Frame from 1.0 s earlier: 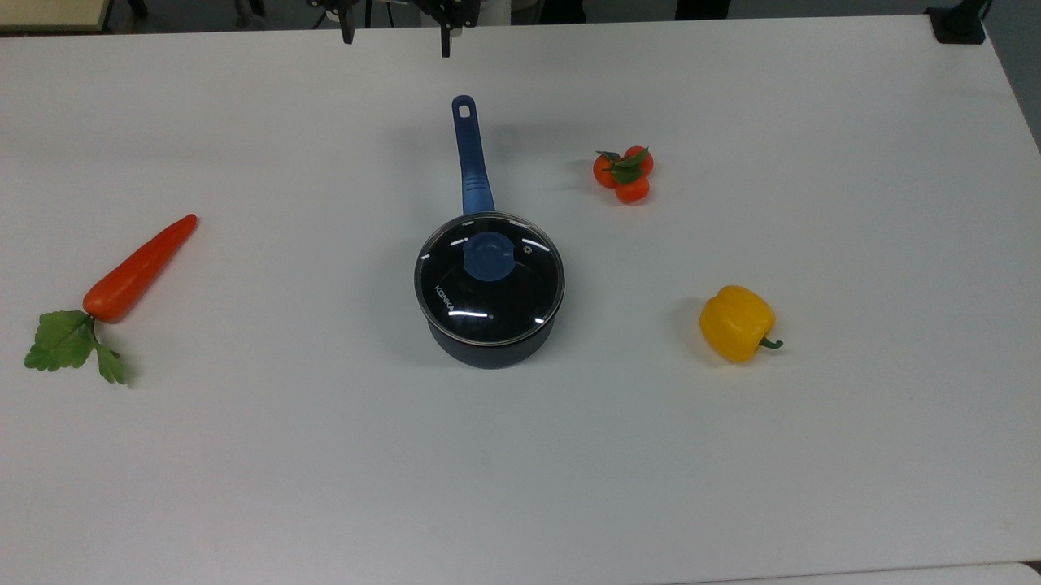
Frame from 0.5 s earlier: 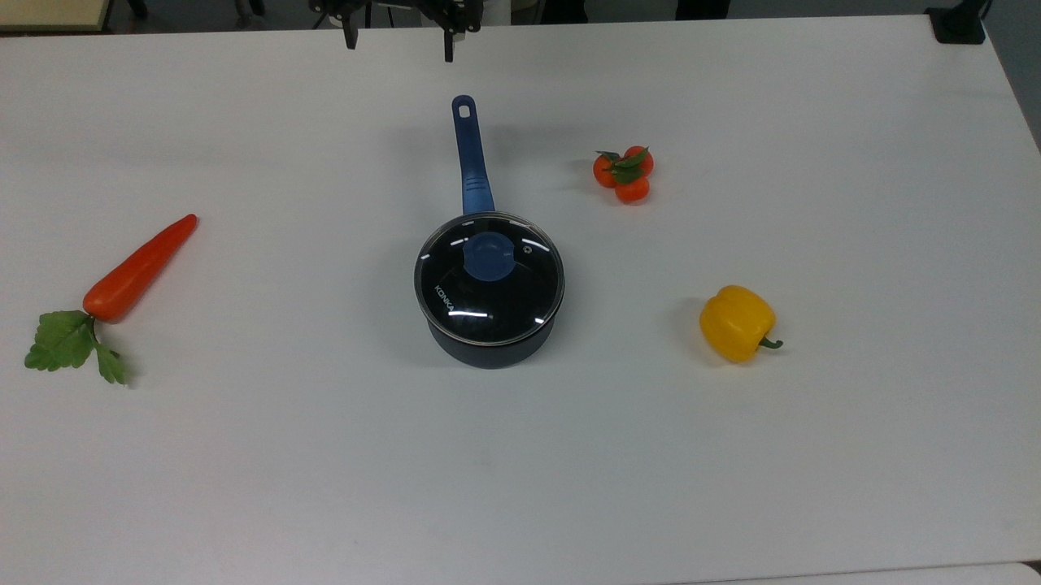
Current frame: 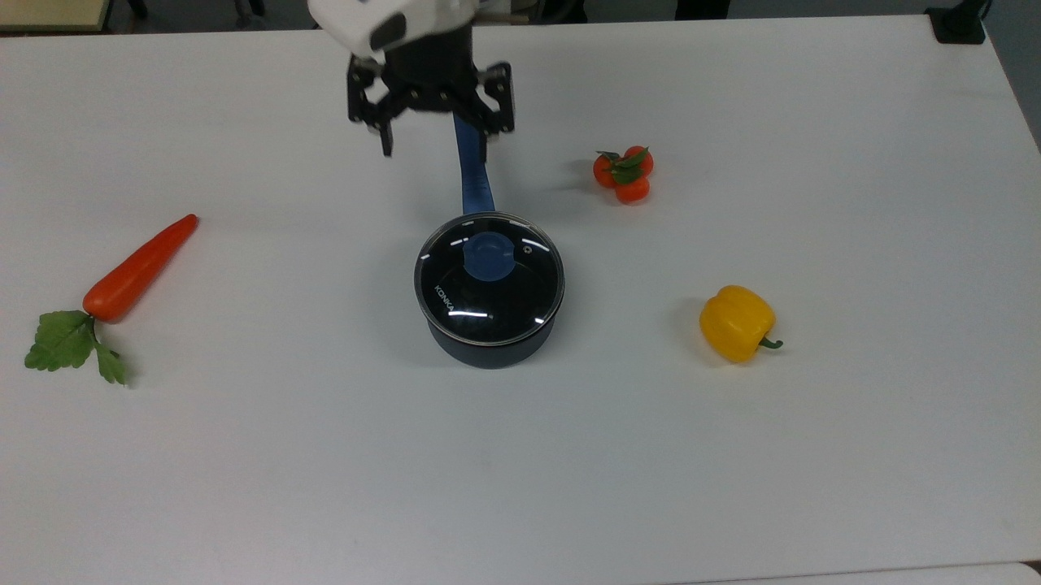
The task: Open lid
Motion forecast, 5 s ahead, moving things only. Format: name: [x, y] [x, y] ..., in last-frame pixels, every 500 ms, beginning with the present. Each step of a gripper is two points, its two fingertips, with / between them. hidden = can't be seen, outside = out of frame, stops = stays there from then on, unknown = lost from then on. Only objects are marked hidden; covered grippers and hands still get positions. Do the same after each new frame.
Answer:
glass lid with blue knob: [490, 278] [490, 278] [490, 278] [490, 278] [490, 278] [490, 278] [489, 278] [488, 279] [487, 274] [442, 235] [355, 196]
gripper: [393, 150]/[478, 156] [433, 242]/[512, 240] [436, 248]/[512, 244] [449, 251]/[523, 246] [454, 258]/[520, 253] [454, 259]/[520, 254] [457, 261]/[517, 256] [463, 262]/[513, 258] [462, 259]/[513, 255] [431, 211]/[485, 210] [308, 163]/[359, 169]

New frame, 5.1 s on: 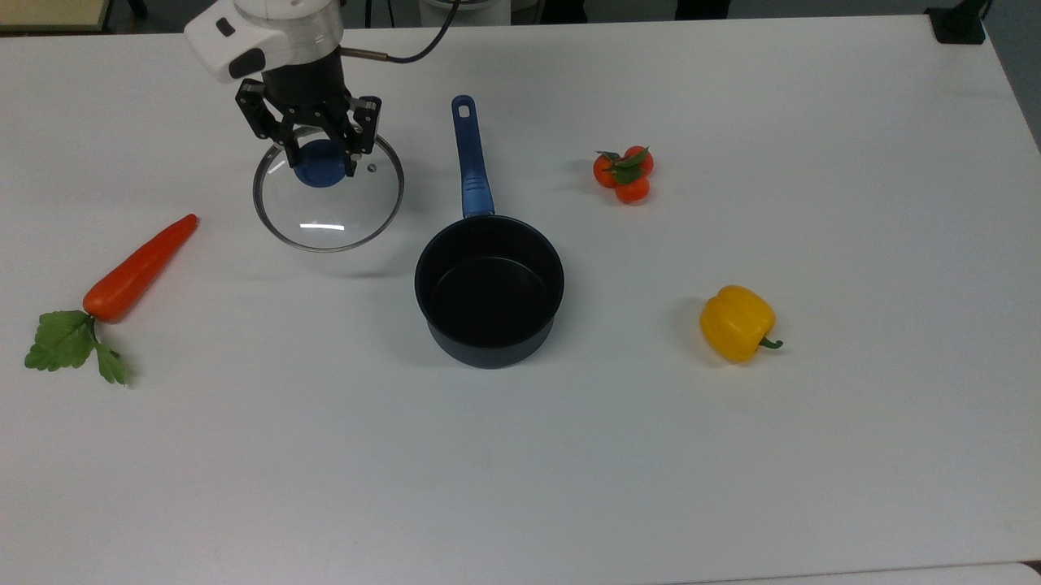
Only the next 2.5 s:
glass lid with blue knob: [329, 187] [348, 214] [351, 228] stops
gripper: [300, 165]/[349, 171] [324, 193]/[368, 198] [327, 208]/[371, 213] [306, 200]/[376, 209] [315, 145]/[396, 152] [388, 38]/[475, 37]

